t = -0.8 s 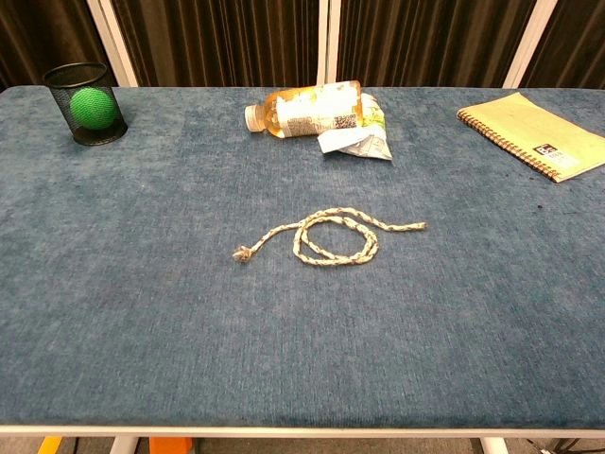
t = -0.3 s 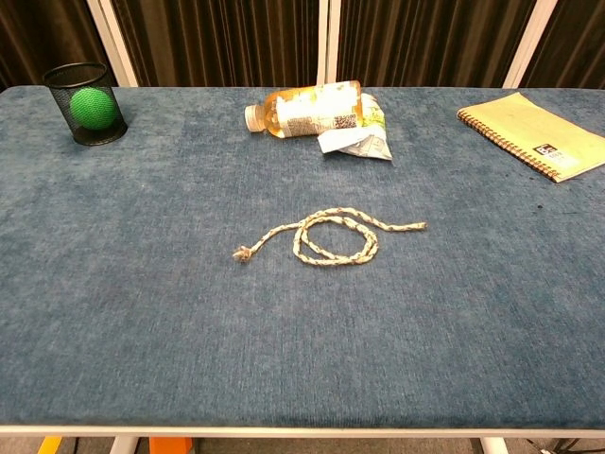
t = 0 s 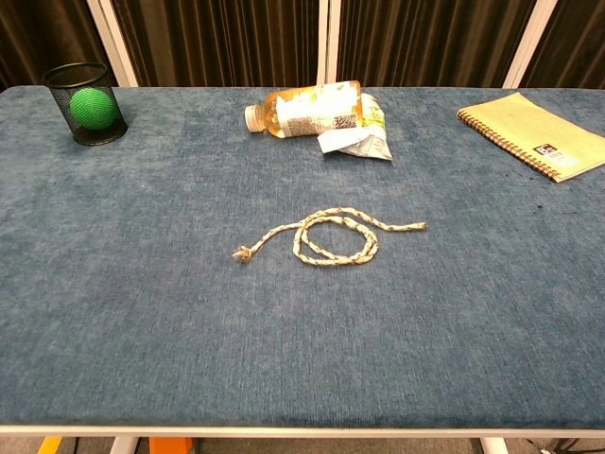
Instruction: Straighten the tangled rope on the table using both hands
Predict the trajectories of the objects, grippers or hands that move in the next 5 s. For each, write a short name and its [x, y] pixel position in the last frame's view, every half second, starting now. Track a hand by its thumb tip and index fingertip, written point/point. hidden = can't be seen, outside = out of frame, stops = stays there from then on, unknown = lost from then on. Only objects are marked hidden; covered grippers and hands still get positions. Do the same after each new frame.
beige braided rope: [331, 236] [331, 236] [331, 236] [330, 235] [334, 229] [344, 220] [357, 214] [364, 213] [368, 211] stops
left robot hand: outside outside outside outside outside outside [187, 247]/[219, 193] [239, 253]/[259, 207] [274, 243]/[280, 206] [271, 241]/[266, 217] [263, 235]/[259, 225]
right robot hand: outside [472, 219]/[440, 184] [424, 232]/[401, 211] [402, 232]/[390, 223] [414, 202]/[406, 196] [443, 170]/[438, 165] [479, 156]/[473, 150] [491, 154]/[485, 148] [496, 151]/[491, 145] [498, 153]/[492, 148] [503, 152]/[498, 148]

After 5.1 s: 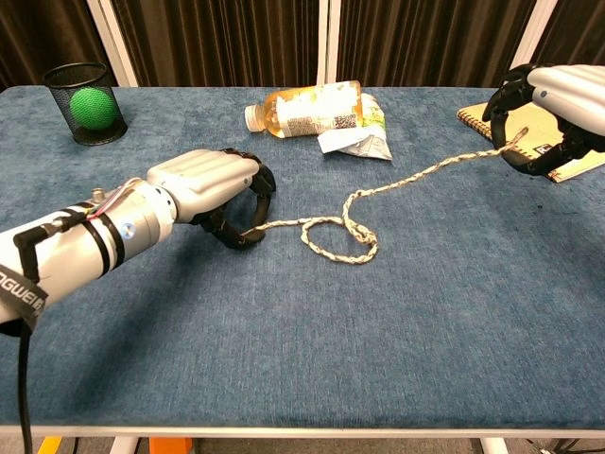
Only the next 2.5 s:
beige braided rope: [371, 208] [370, 204] [356, 204] [344, 186] [340, 219] [342, 218]
left robot hand: [262, 234]/[258, 226] [234, 220]/[233, 213] [145, 180]/[143, 174] [73, 173]/[69, 167] [72, 202]/[71, 197] [28, 193]/[50, 124]
right robot hand: [505, 152]/[499, 148] [536, 144]/[530, 138] outside outside outside outside

